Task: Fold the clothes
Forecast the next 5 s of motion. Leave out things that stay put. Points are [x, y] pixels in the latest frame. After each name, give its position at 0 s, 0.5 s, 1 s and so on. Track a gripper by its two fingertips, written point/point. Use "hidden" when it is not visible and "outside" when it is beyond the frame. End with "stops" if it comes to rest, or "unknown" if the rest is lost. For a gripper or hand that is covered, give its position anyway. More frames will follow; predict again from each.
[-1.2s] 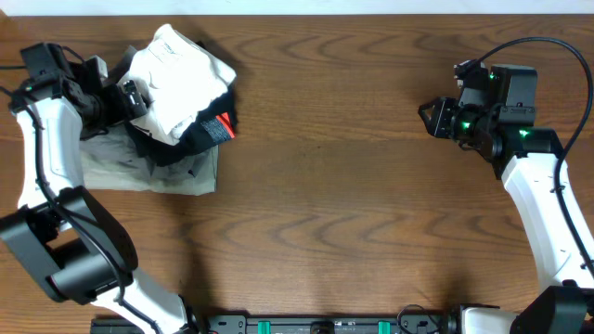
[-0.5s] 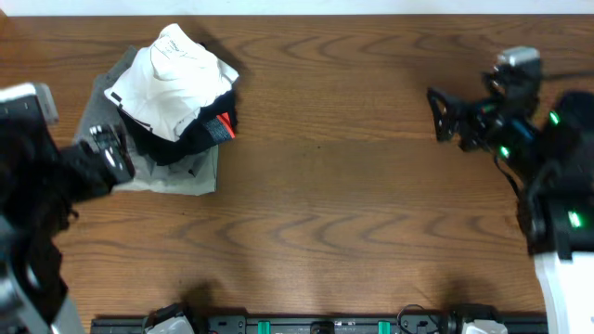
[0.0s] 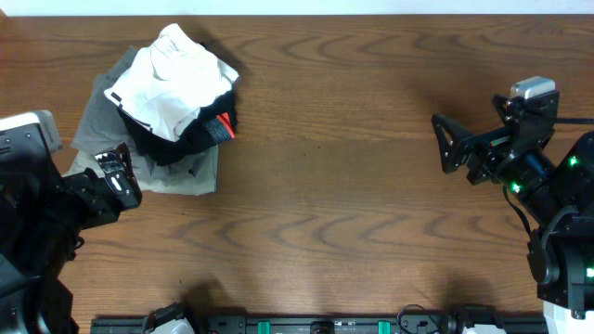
robot's left gripper: [55, 159]/[124, 144] [55, 158]/[124, 143] [56, 158]/[124, 144] [56, 158]/[124, 144] [56, 158]/[124, 144] [57, 160]/[125, 145] [66, 121]/[135, 116] [136, 178]/[191, 179] [160, 184]/[210, 188] [165, 186]/[214, 190] [165, 186]/[214, 190]
robot's right gripper: [434, 117]/[489, 99] [448, 111]/[509, 96] [448, 162]/[512, 151] [422, 184]/[475, 174] [416, 191]/[465, 182] stops

